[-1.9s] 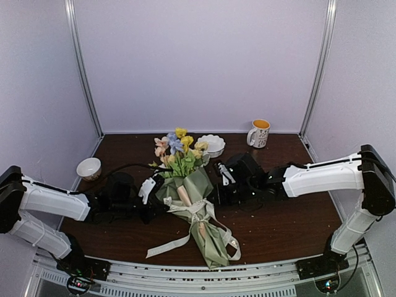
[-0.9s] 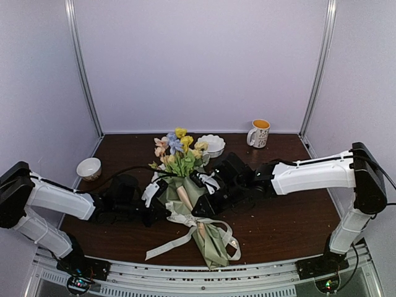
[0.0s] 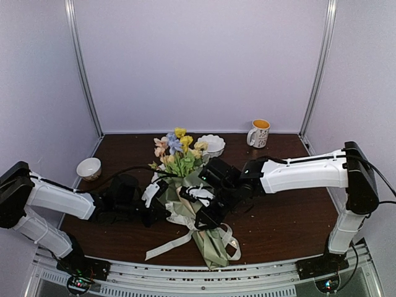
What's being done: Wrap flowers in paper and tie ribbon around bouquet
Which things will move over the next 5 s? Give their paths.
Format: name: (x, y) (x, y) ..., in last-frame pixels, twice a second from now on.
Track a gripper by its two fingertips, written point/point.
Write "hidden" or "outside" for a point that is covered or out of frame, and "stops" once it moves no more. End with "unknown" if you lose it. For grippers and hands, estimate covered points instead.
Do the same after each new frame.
white printed ribbon: (194, 233) (194, 233) (193, 231) (193, 228) (194, 226) (194, 226) (194, 228) (194, 228) (194, 228) (192, 225) (193, 223)
robot's left gripper: (170, 214)/(170, 214) (170, 213)/(170, 213) (170, 214)/(170, 214) (169, 212)/(169, 212) (168, 212)/(168, 212) (168, 211)/(168, 211) (168, 212)/(168, 212) (168, 212)/(168, 212) (166, 206)/(166, 206) (158, 206)/(158, 206) (155, 201)/(155, 201)
robot's right gripper: (196, 228)/(200, 223) (190, 228)/(193, 223) (192, 218)/(192, 218) (204, 207)/(204, 207) (209, 201)/(209, 201) (219, 204)/(219, 204) (207, 205)/(216, 205) (209, 212)/(216, 212) (216, 215)/(216, 215) (230, 218)/(230, 218) (241, 216)/(241, 216)

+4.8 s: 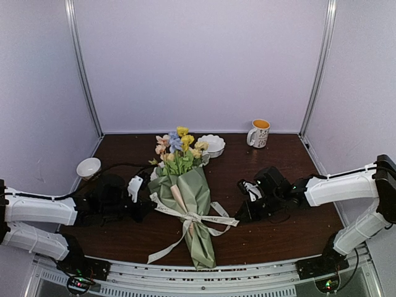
robot's left gripper: (156, 204)/(156, 204) (155, 208)/(155, 208) (154, 210)/(154, 210) (150, 209)/(150, 209) (147, 209)/(147, 209) (145, 210)/(145, 210) (140, 207)/(140, 207) (138, 208)/(138, 208) (131, 202)/(141, 205) (138, 201)/(147, 206) (145, 201)/(154, 207)
robot's right gripper: (236, 217)/(236, 217) (248, 219)/(248, 219) (252, 218)/(252, 218) (250, 221)/(250, 221) (249, 223)/(249, 223) (243, 220)/(243, 220) (246, 223)/(246, 223) (246, 222)/(246, 222) (233, 201)/(233, 201) (219, 192)/(231, 189) (215, 244)/(224, 227)

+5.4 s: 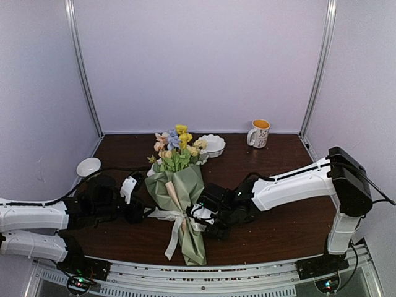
white printed ribbon: (187, 221) (187, 221) (187, 220) (189, 223) (192, 227) stops
robot's left gripper: (145, 201)/(155, 208) (160, 183)/(170, 191) (180, 185)/(189, 192) (178, 189)/(186, 197) (180, 180)/(190, 190) (170, 192)/(176, 200) (163, 233)/(172, 246) (173, 238)/(175, 242) (169, 238)/(172, 243) (177, 239)/(179, 244) (167, 240)/(167, 240)
robot's right gripper: (209, 237)/(214, 224) (214, 233)/(214, 233) (214, 240)/(214, 240) (234, 262)/(234, 262) (226, 251)/(232, 239) (210, 231)/(219, 220) (207, 232)/(216, 223) (206, 233)/(215, 224) (202, 237)/(211, 229) (202, 237)/(210, 228) (192, 214)/(203, 208)

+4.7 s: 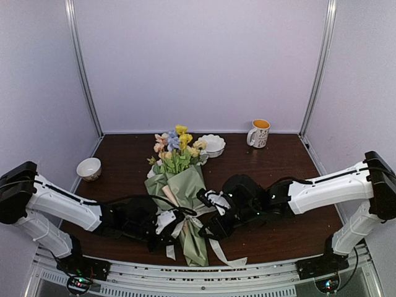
robot's left gripper: (176, 242)/(176, 242) (157, 242)/(157, 242) (145, 256)/(148, 259) (141, 225)/(153, 235) (142, 207)/(157, 215) (153, 207)/(164, 214) (159, 211)/(159, 211) (155, 208)/(155, 208) (152, 209)/(152, 209) (148, 205)/(159, 212) (132, 185)/(151, 194)
robot's right gripper: (199, 234)/(208, 226) (184, 202)/(195, 197) (212, 197)/(224, 194) (220, 208)/(231, 204) (213, 213)/(223, 211) (209, 211)/(217, 209) (214, 209)/(214, 209) (230, 225)/(230, 225) (231, 231)/(231, 231) (228, 231)/(237, 227) (257, 164)/(276, 166)

